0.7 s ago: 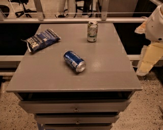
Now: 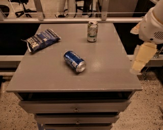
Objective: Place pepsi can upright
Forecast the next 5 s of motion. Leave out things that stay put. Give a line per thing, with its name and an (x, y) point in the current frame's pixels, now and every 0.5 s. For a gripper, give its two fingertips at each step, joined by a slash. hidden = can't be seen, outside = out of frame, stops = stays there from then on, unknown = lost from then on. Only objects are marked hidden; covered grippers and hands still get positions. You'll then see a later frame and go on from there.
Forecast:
blue Pepsi can: (75, 61) (75, 61) (75, 61) (75, 61) (75, 61) (75, 61) (75, 61) (76, 60) (77, 56) (78, 50) (78, 41)
robot gripper: (133, 72)/(132, 31) (115, 69)/(118, 32) (97, 67)/(104, 32) (82, 66)/(92, 33) (71, 67)/(84, 37) (63, 70)/(79, 43) (63, 69)/(78, 49) (66, 65)/(77, 52) (68, 60)/(77, 50) (68, 53)/(75, 43) (67, 41)/(73, 32)

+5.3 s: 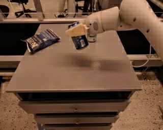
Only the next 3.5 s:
blue Pepsi can: (78, 36) (82, 39) (87, 42) (88, 48) (88, 52) (88, 54) stops
robot gripper: (67, 32)/(72, 25) (73, 37)/(76, 27) (79, 43)/(81, 30) (80, 49)/(82, 35) (81, 53)/(82, 40) (82, 57)/(83, 42) (84, 63)/(85, 42) (95, 66)/(96, 37)

